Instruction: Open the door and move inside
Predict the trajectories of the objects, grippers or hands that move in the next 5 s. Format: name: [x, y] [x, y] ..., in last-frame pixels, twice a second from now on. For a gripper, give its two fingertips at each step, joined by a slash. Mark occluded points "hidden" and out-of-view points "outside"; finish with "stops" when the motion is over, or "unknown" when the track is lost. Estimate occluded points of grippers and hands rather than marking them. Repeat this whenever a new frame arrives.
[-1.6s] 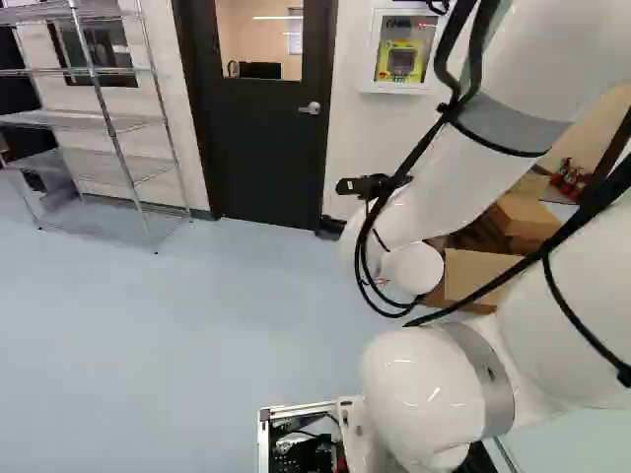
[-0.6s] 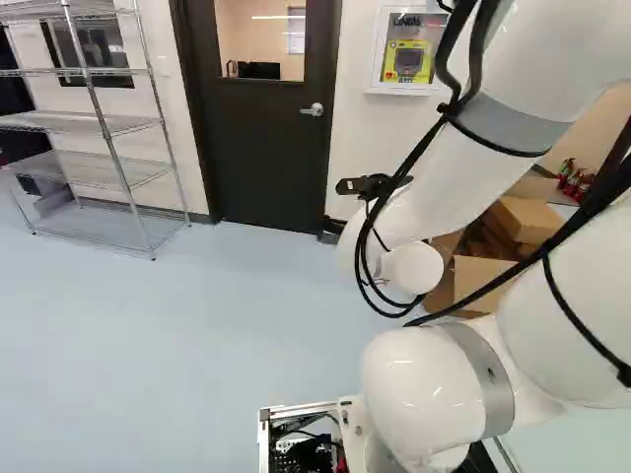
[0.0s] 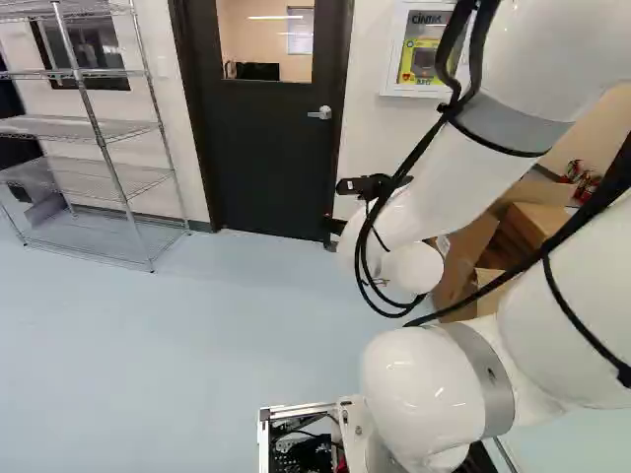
black door with window: [268, 111] [274, 114] [280, 117] [289, 120] [301, 124] [299, 128] [287, 133] [273, 138] [254, 141] [241, 144] [236, 146]

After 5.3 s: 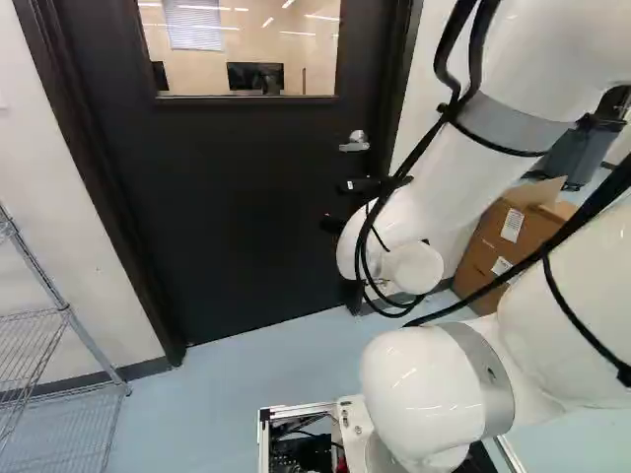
robot's right gripper: [327, 214]/[369, 212] [327, 214]/[369, 212] [326, 202]/[368, 200] [323, 186]/[365, 184] [321, 170]/[362, 169] [318, 155]/[359, 155] [316, 141]/[356, 141] [313, 130]/[353, 130] [312, 132]/[351, 132] [312, 141]/[349, 141] [312, 152]/[348, 151]

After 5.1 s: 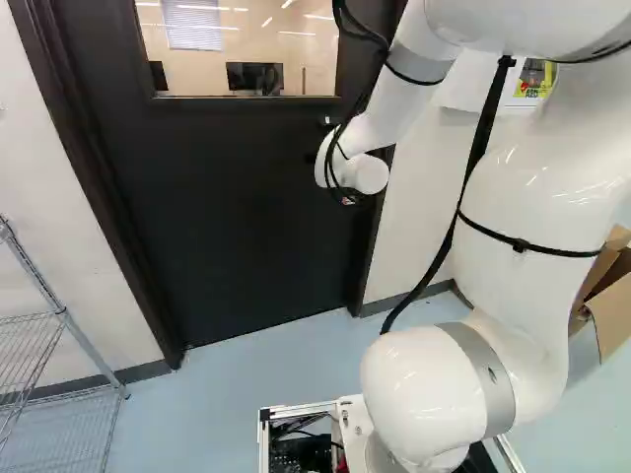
black door with window: [233, 149] [233, 149] [232, 148] [232, 148] [232, 148] [232, 148] [231, 148] [229, 147] [226, 145] [223, 144] [220, 142]
robot's right gripper: [312, 154]/[348, 153] [312, 164]/[347, 163] [313, 173]/[348, 172] [315, 176]/[350, 176] [322, 180]/[356, 183] [329, 178]/[362, 185] [330, 174]/[361, 184] [325, 170]/[355, 179] [317, 166]/[346, 175] [302, 166]/[331, 172] [281, 169]/[309, 169]

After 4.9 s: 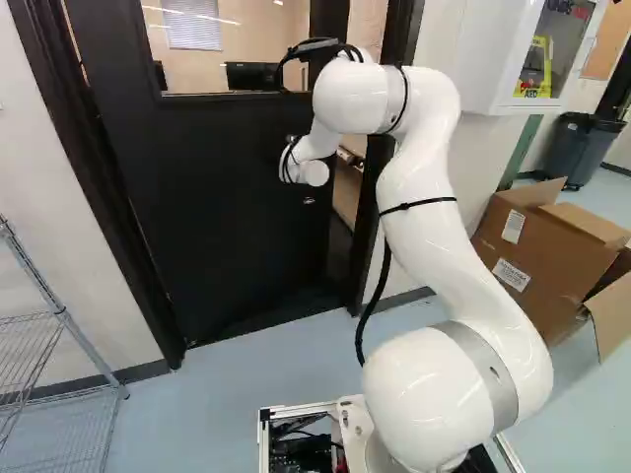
robot's right gripper: [285, 169]/[314, 170] [271, 168]/[299, 166] [272, 170]/[301, 168] [276, 173]/[306, 171] [278, 171]/[310, 169] [282, 176]/[314, 173] [288, 181]/[322, 178] [296, 186]/[331, 183] [304, 190]/[340, 187] stops

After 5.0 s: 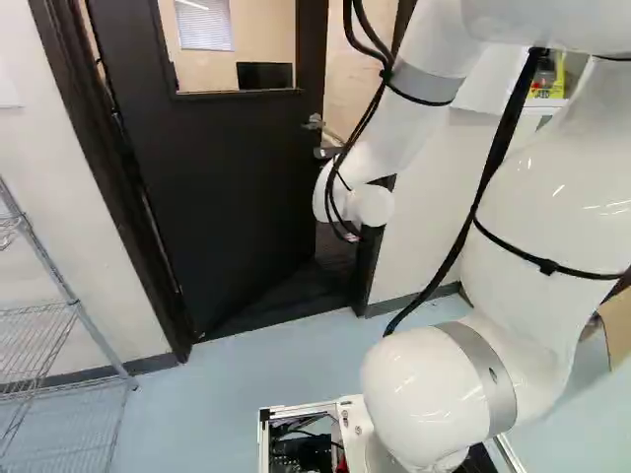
black door with window: [220, 138] [260, 136] [271, 137] [271, 139] [270, 141] [272, 144] [273, 147] [276, 151] [278, 154] stops

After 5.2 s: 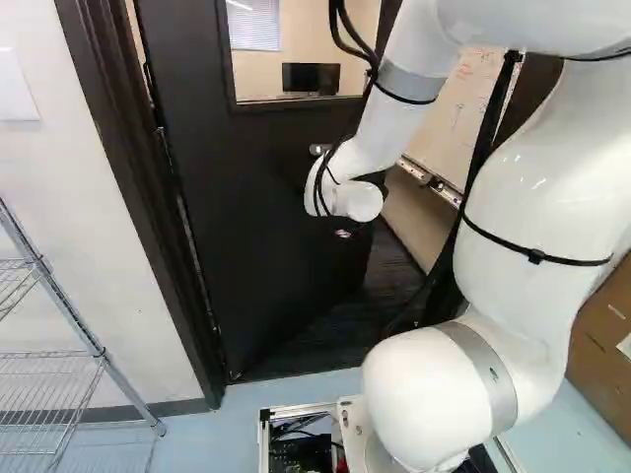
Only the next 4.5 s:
black door with window: [280, 156] [279, 156] [273, 153] [264, 150] [255, 148] [246, 146] [234, 144] [223, 143] [215, 143] [212, 143]
robot's right gripper: [304, 188]/[341, 188] [300, 185]/[337, 188] [299, 180]/[334, 185] [291, 175]/[325, 180] [283, 170]/[316, 175] [273, 167]/[305, 172] [261, 164]/[292, 168] [249, 163]/[281, 166] [243, 166]/[274, 166] [236, 172]/[267, 169]

